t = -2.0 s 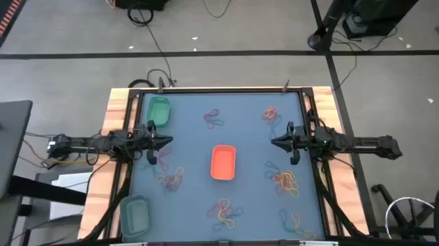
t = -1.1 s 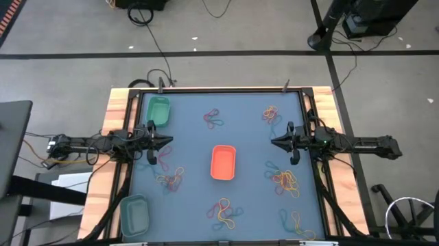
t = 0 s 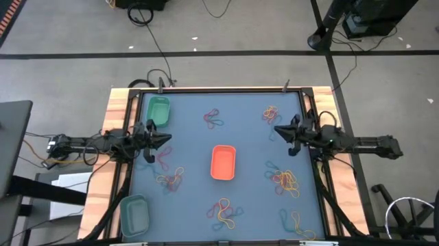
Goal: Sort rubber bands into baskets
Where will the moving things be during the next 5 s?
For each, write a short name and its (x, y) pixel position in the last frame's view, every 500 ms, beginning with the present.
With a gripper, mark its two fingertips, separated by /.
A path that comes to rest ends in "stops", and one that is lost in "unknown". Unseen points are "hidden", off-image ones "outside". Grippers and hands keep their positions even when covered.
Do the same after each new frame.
robot's left gripper: (172, 137)/(172, 138) (175, 138)/(175, 139) (176, 146)/(178, 149) (169, 150)/(172, 153) (169, 152)/(170, 153) (172, 141)/(172, 141) (171, 105)/(171, 105) (155, 100)/(155, 100) (152, 102)/(152, 102) (151, 99)/(155, 101) (198, 102)/(201, 106)
robot's right gripper: (274, 128)/(274, 127) (268, 131)/(269, 130) (266, 130)/(267, 130) (264, 131)/(265, 130) (263, 131)/(264, 130) stops

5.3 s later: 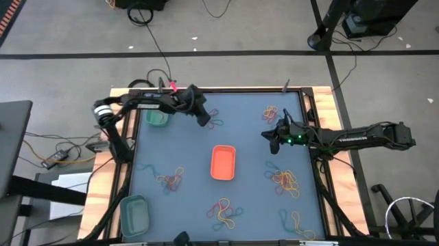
red rubber band: (211, 118) (210, 118) (210, 118) (191, 113) hidden hidden (157, 112) stops
red rubber band: (270, 116) (270, 116) (270, 116) (270, 116) (270, 116) (270, 116) (270, 116) (270, 116) (270, 116) (269, 115) (259, 117)
robot's left gripper: (204, 110)/(207, 113) (204, 111)/(207, 115) (203, 111)/(203, 111) (182, 104)/(182, 104) (156, 109)/(156, 109) (154, 107)/(156, 108) (173, 99)/(178, 101) (184, 90)/(188, 93) (184, 90)/(188, 93) (185, 94)/(188, 97) (210, 106)/(211, 110)
robot's right gripper: (261, 134)/(262, 133) (261, 134)/(262, 133) (261, 135)/(262, 134) (261, 134)/(262, 133) (262, 133)/(263, 132) (263, 133)/(264, 132) (274, 118)/(279, 116) (269, 128)/(272, 126) (266, 126)/(270, 123) (269, 123)/(269, 123) (250, 116)/(250, 116)

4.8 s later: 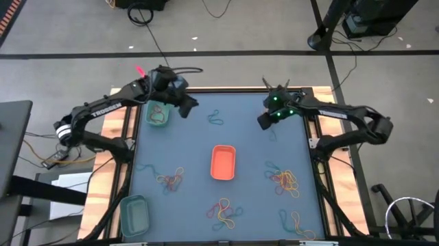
red rubber band: (268, 114) (248, 120) (243, 124) (240, 126) (235, 121) (212, 115) (177, 111) (161, 114) hidden hidden (167, 119)
robot's left gripper: (198, 102)/(199, 105) (226, 104)/(227, 109) (237, 110)/(237, 120) (241, 116)/(240, 122) (238, 113)/(238, 113) (206, 103)/(206, 103) (165, 98)/(165, 98) (154, 102)/(154, 103) (151, 113)/(155, 114) (154, 110)/(161, 113) (155, 124)/(160, 128)
robot's right gripper: (258, 122)/(258, 122) (243, 114)/(243, 114) (239, 119)/(239, 119) (237, 120)/(237, 120) (237, 121)/(238, 120) (241, 118)/(244, 115) (243, 124)/(246, 119) (246, 125)/(250, 120) (243, 129)/(247, 125) (230, 141)/(233, 136) (225, 138)/(229, 134)

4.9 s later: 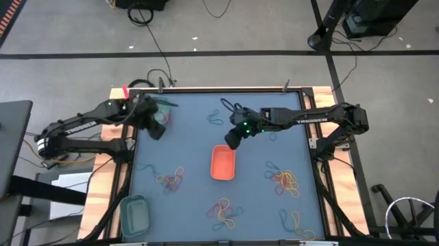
red rubber band: (167, 119) hidden hidden (167, 119) (167, 119) (165, 117) (162, 113) (159, 113) stops
robot's left gripper: (154, 123)/(159, 127) (165, 129)/(169, 135) (172, 121)/(173, 128) (170, 120)/(170, 127) (172, 122)/(172, 124) (170, 118)/(170, 118) (163, 105)/(163, 106) (156, 106)/(156, 106) (159, 102)/(164, 106) (161, 101)/(168, 107) (169, 128)/(173, 133)
robot's right gripper: (225, 138)/(230, 134) (224, 146)/(229, 142) (229, 150)/(233, 146) (230, 150)/(234, 146) (229, 149)/(234, 145) (230, 148)/(233, 144) (230, 148)/(233, 145) (230, 148)/(233, 145) (230, 152)/(233, 149) (230, 157)/(234, 155) (231, 159)/(234, 155)

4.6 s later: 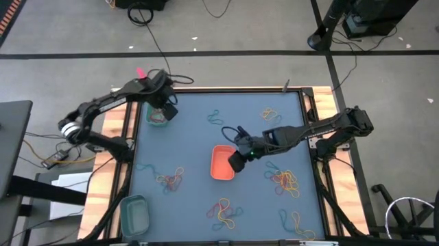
red rubber band: (174, 182) (174, 182) (174, 182) hidden hidden hidden (167, 166) hidden hidden (157, 116) (157, 116)
green rubber band: (168, 185) (168, 185) (168, 185) (168, 185) (168, 185) (168, 183) (167, 176) (165, 172) stops
robot's left gripper: (165, 104)/(171, 111) (170, 136)/(174, 142) (174, 167)/(178, 172) (171, 174)/(175, 180) (174, 177)/(176, 179) (173, 176)/(173, 176) (167, 149)/(167, 149) (161, 119)/(161, 119) (151, 101)/(151, 101) (152, 102)/(152, 102) (149, 99)/(152, 100)
robot's right gripper: (231, 159)/(234, 156) (232, 161)/(235, 156) (237, 169)/(239, 163) (241, 171)/(244, 165) (241, 170)/(243, 164) (241, 169)/(243, 164) (238, 164)/(241, 159) (236, 157)/(239, 152) (235, 156)/(238, 151) (235, 156)/(238, 152) (236, 160)/(239, 155)

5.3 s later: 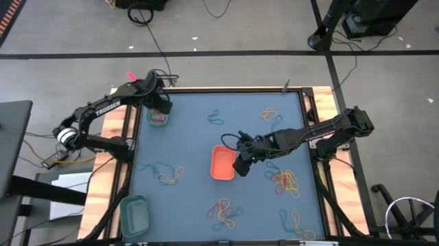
red rubber band: (219, 211) (219, 211) (219, 211) (219, 211) (219, 211) (219, 211) (216, 207) hidden hidden hidden (156, 117)
robot's left gripper: (158, 105)/(162, 106) (182, 134)/(184, 137) (202, 173)/(203, 176) (214, 198)/(215, 202) (218, 206)/(218, 210) (216, 202)/(217, 209) (214, 203)/(214, 203) (208, 188)/(208, 188) (182, 140)/(182, 140) (162, 112)/(162, 112) (152, 109)/(152, 109)
robot's right gripper: (237, 161)/(240, 156) (240, 174)/(242, 168) (246, 171)/(248, 165) (257, 175)/(259, 169) (261, 181)/(263, 175) (262, 180)/(263, 174) (261, 178)/(262, 172) (258, 173)/(260, 167) stops

